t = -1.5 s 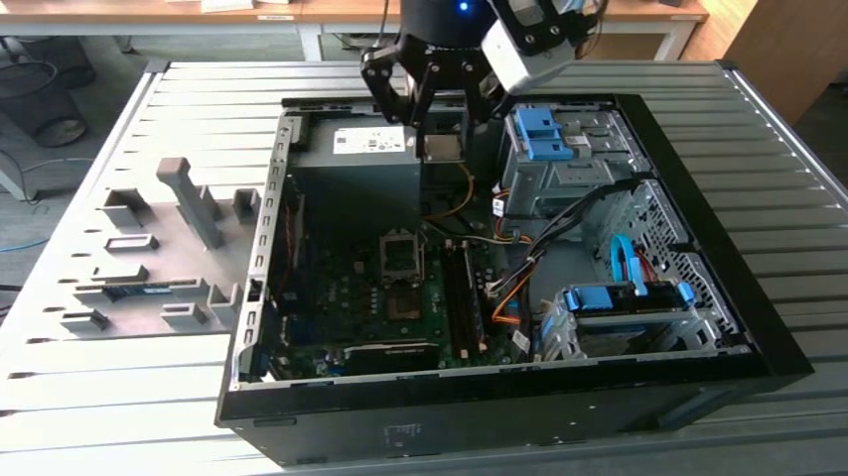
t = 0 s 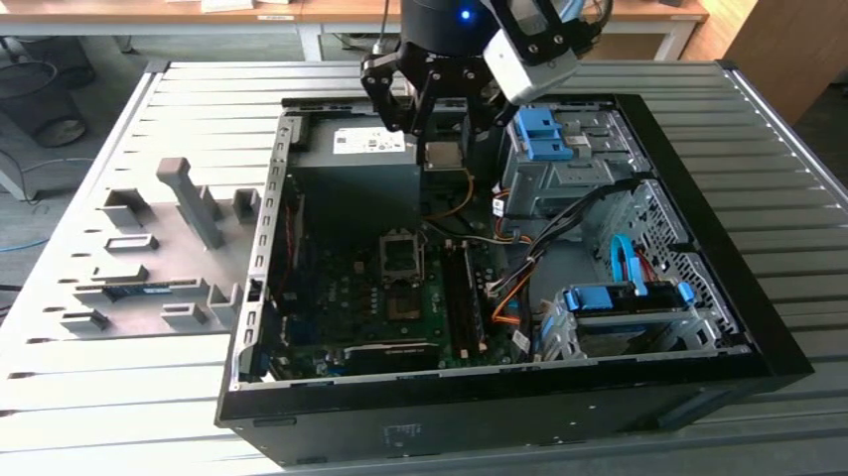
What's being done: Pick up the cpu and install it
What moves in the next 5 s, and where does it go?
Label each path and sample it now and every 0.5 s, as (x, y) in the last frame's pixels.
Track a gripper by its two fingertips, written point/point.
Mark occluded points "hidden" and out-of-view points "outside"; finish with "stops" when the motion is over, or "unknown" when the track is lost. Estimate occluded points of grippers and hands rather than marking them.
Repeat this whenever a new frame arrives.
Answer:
square silver CPU chip: (443, 155) (443, 157) (443, 160) (444, 163) (444, 167) (443, 174) (439, 183) (434, 192) (433, 199) (432, 206) (432, 211)
gripper: (464, 159)/(424, 161) (464, 161)/(425, 163) (464, 163)/(425, 165) (465, 166)/(425, 168) (465, 170)/(425, 172) (465, 178)/(425, 180) (459, 186)/(420, 188) (455, 195)/(416, 198) (454, 203)/(415, 206) (454, 208)/(414, 211) (453, 214)/(414, 216)

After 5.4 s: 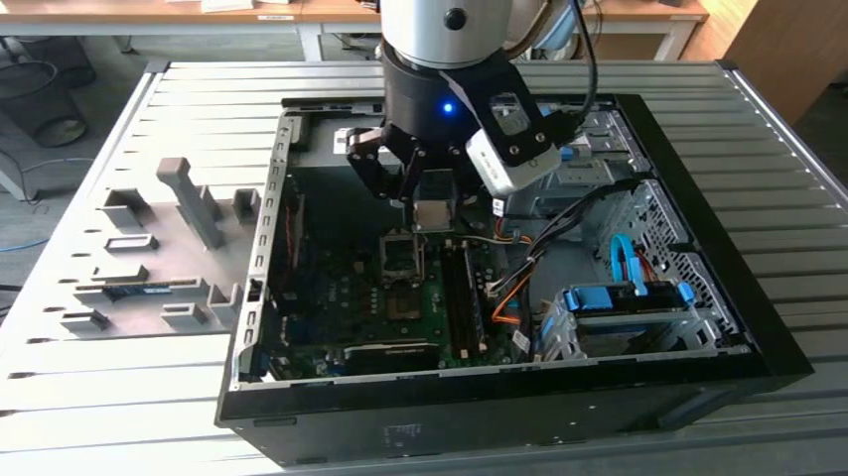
square silver CPU chip: (432, 216) (431, 221) (431, 227) (431, 232) (430, 238) (429, 245) (429, 247) (429, 249) (428, 252) (428, 255) (428, 259)
gripper: (453, 218)/(414, 221) (453, 224)/(414, 227) (453, 230)/(413, 232) (452, 235)/(413, 237) (452, 240)/(413, 243) (452, 247)/(413, 250) (452, 253)/(413, 256) (451, 258)/(413, 261) stops

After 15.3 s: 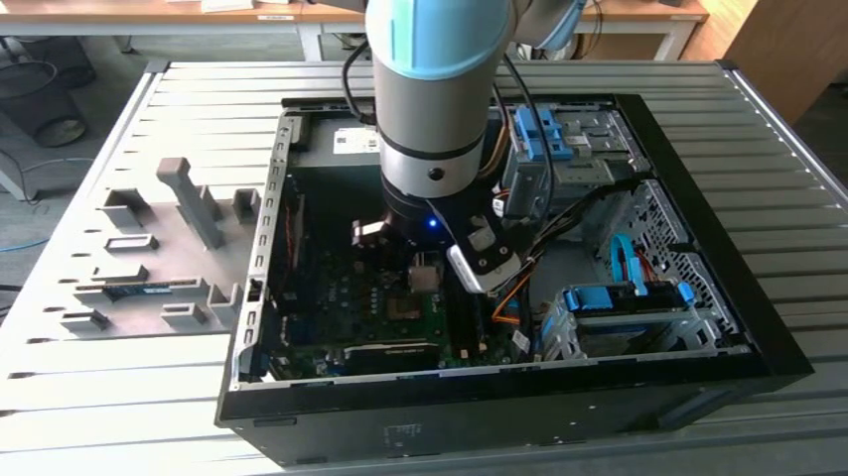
square silver CPU chip: (423, 279) (423, 279) (423, 279) (423, 280) (420, 280) (418, 280) (415, 281) (412, 285) (409, 289) (406, 294) (405, 297)
gripper: (443, 281)/(410, 283) (443, 281)/(410, 284) (443, 282)/(410, 284) (443, 282)/(410, 284) (442, 283)/(409, 285) (438, 282)/(405, 285) (433, 282)/(400, 285) (430, 287)/(398, 289) (430, 292)/(397, 294) (425, 296)/(393, 298) (424, 299)/(393, 301)

